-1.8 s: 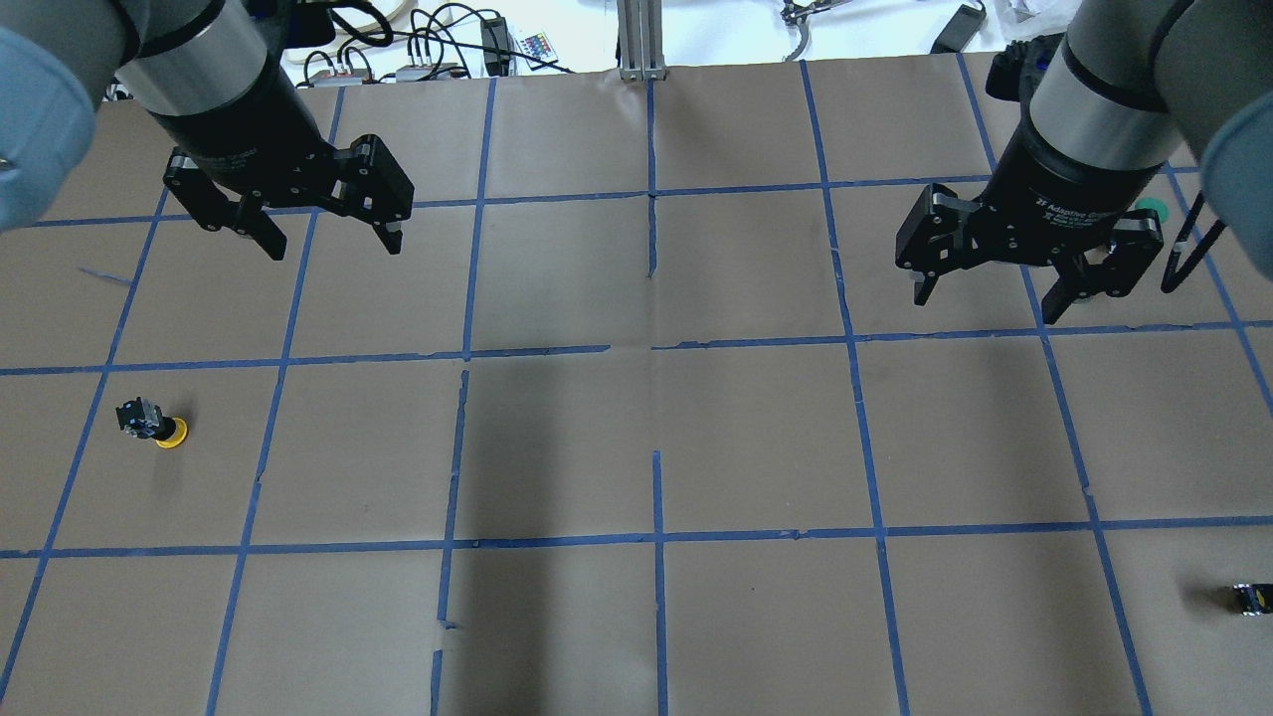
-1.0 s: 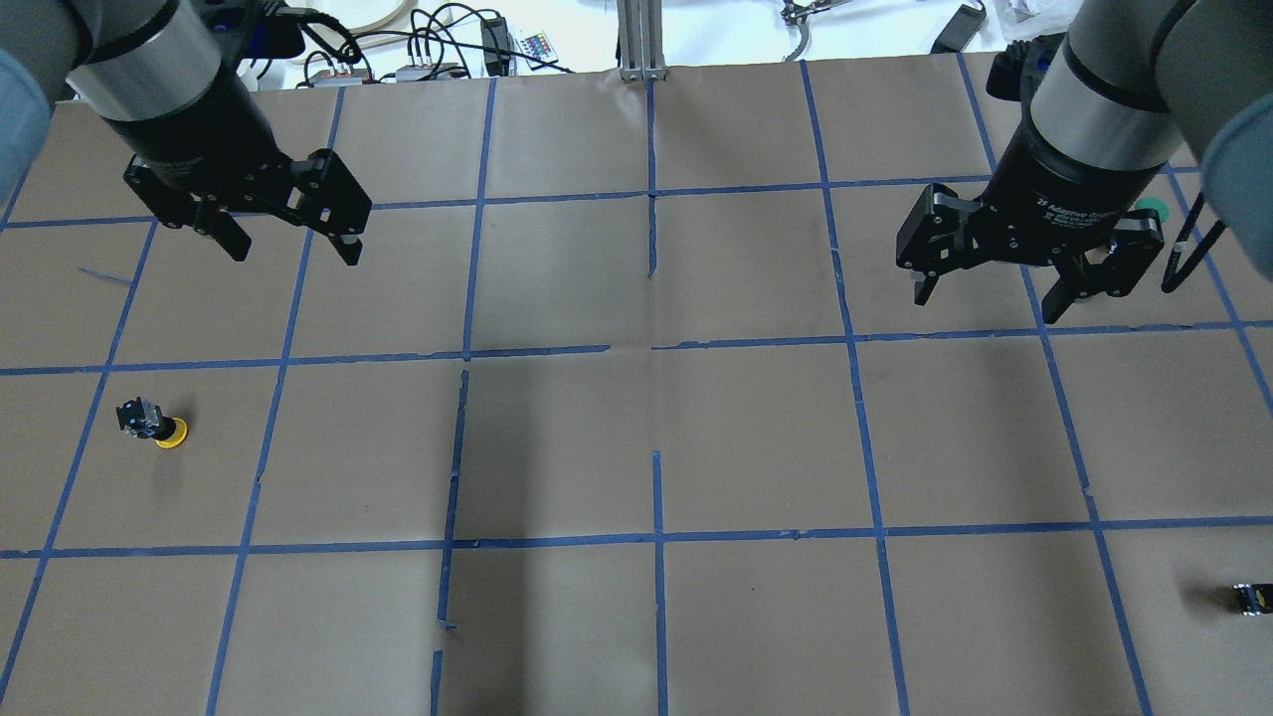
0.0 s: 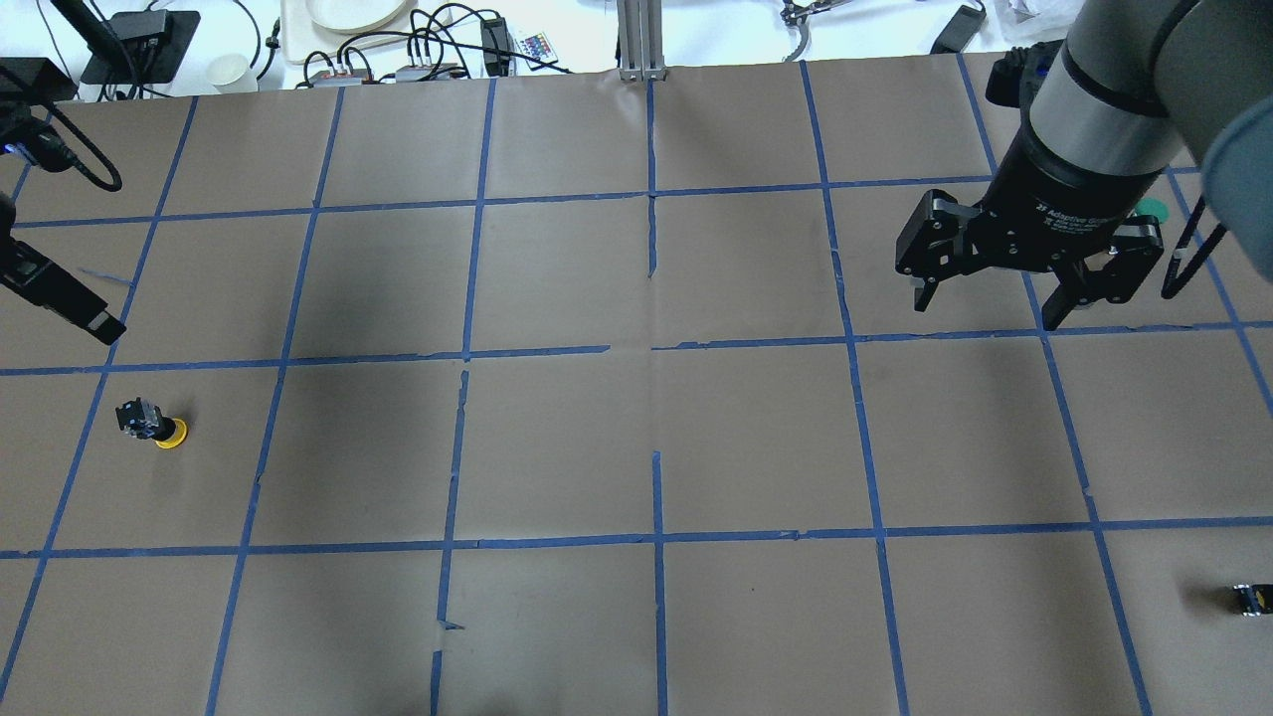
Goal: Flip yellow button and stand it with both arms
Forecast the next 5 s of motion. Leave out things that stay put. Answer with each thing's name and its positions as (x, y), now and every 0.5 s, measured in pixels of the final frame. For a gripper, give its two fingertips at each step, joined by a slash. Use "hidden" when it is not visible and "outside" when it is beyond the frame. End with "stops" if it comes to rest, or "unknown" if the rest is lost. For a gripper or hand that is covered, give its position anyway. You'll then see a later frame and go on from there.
yellow push button: (151, 424) (151, 424) (151, 424) (151, 424) (151, 424) (153, 425) (153, 427) (153, 426) (201, 415) (300, 371) (444, 308)
robot's left gripper: (56, 304)/(107, 340) (63, 323)/(84, 375) (97, 374)/(116, 432) (109, 392)/(126, 449) (124, 394)/(142, 449) (126, 397)/(142, 448) (130, 411)/(138, 436) (127, 407)/(135, 432) (164, 402)/(173, 426) (260, 358)/(272, 376) (404, 310)/(415, 308)
robot's right gripper: (924, 302)/(1042, 319) (924, 301)/(1042, 318) (923, 300)/(1041, 317) (924, 300)/(1041, 316) (924, 298)/(1042, 314) (924, 297)/(1041, 314) (924, 297)/(1041, 313) (924, 298)/(1041, 314) (923, 300)/(1041, 317) (930, 297)/(1048, 316) (913, 302)/(1017, 355)

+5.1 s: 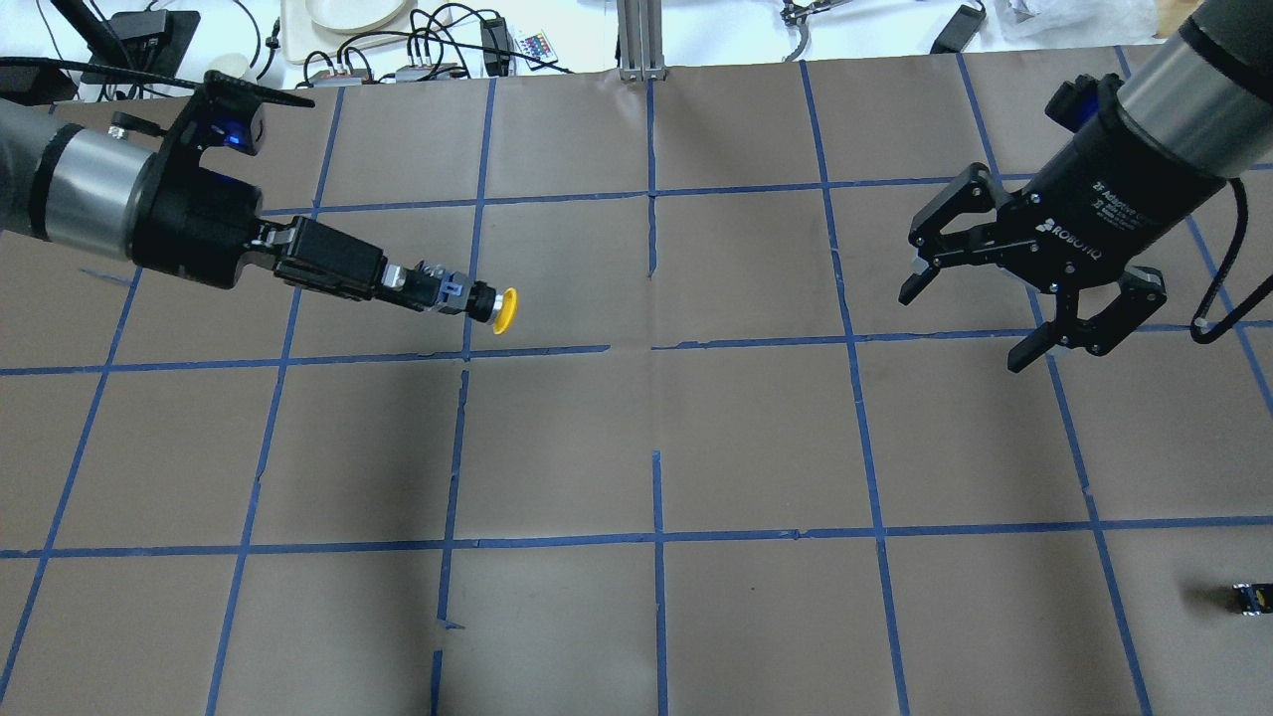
yellow push button: (465, 298) (561, 230) (723, 93) (749, 83) (767, 72) (784, 61) stops
robot's left gripper: (429, 299)/(439, 294) (600, 198)/(602, 170) (679, 132)/(676, 92) (715, 125)/(709, 82) (732, 130)/(729, 87) (737, 102)/(736, 55) (737, 103)/(736, 55) stops
robot's right gripper: (905, 299)/(1005, 360) (840, 226)/(906, 331) (830, 130)/(862, 253) (855, 86)/(870, 210) (864, 36)/(870, 158) (855, 34)/(860, 164) (844, 21)/(846, 156) (835, 3)/(834, 138) outside/(822, 121) outside/(812, 120) (794, 31)/(791, 88)

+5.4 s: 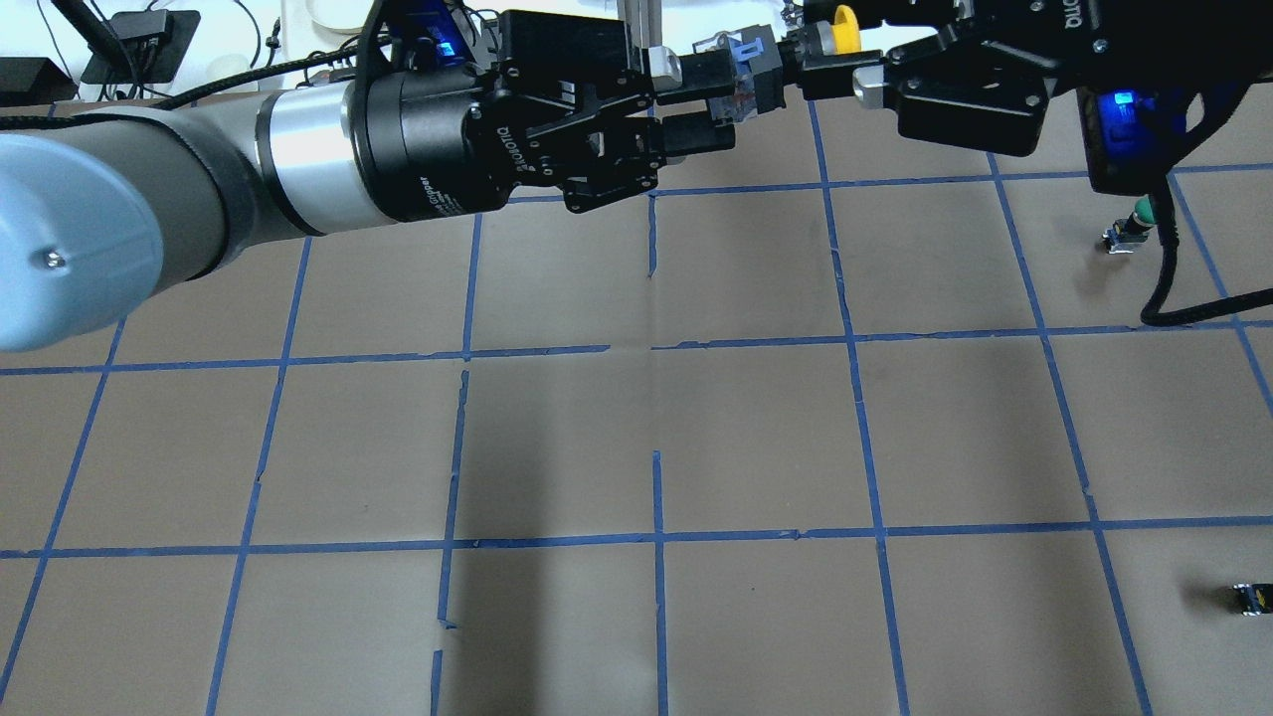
yellow push button: (788, 56) (787, 60) (807, 120) (889, 259) (997, 352) (1082, 383) (1110, 374) (1184, 376) (1201, 382) stops
robot's left gripper: (738, 122)/(738, 73) (715, 165)/(714, 63) (658, 182)/(663, 90) (644, 103)/outside (642, 60)/outside (631, 82)/outside (547, 170)/(612, 91) (425, 224)/(519, 199) (333, 238)/(437, 249) (305, 242)/(411, 252) (296, 236)/(401, 238)
robot's right gripper: (793, 26)/(790, 82) (796, 19)/(793, 75) (821, 81)/(824, 139) (882, 214)/(905, 270) (978, 328)/(1025, 361) (1073, 370)/(1117, 365) (1119, 365)/(1145, 341) (1193, 386)/(1207, 355) (1236, 400)/(1238, 369) (1228, 398)/(1222, 367) (1220, 400)/(1213, 370)

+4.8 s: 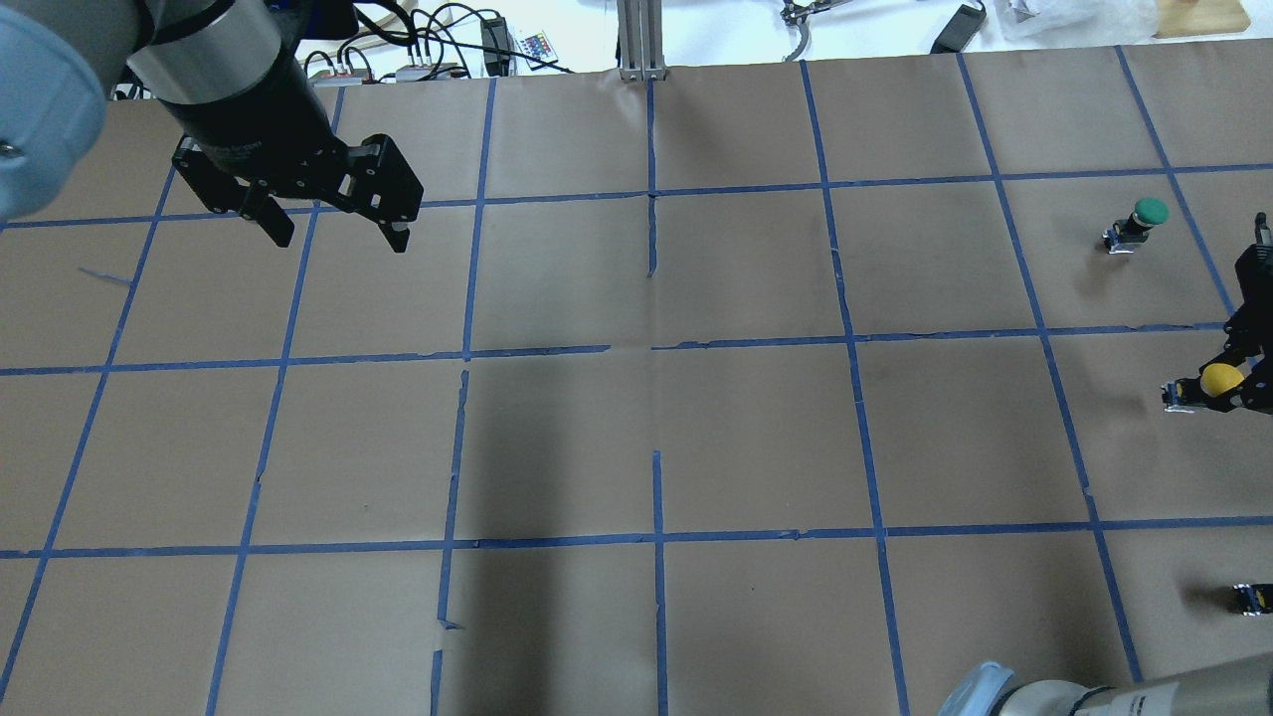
robot's left gripper: (296, 240)/(401, 245) (294, 237)/(398, 239) (285, 238)/(390, 243) (289, 235)/(394, 240) (292, 232)/(397, 237) (300, 229)/(405, 232) (287, 225)/(394, 230) (277, 224)/(386, 229) stops
robot's right gripper: (1222, 399)/(1215, 369) (1220, 403)/(1213, 374) (1216, 408)/(1210, 379) (1215, 418)/(1204, 369) (1230, 409)/(1219, 344) (1254, 391)/(1262, 330) (1146, 354)/(1211, 315) (987, 326)/(1090, 330) (888, 309)/(1004, 327) (896, 324)/(1015, 342) (927, 323)/(1046, 346)

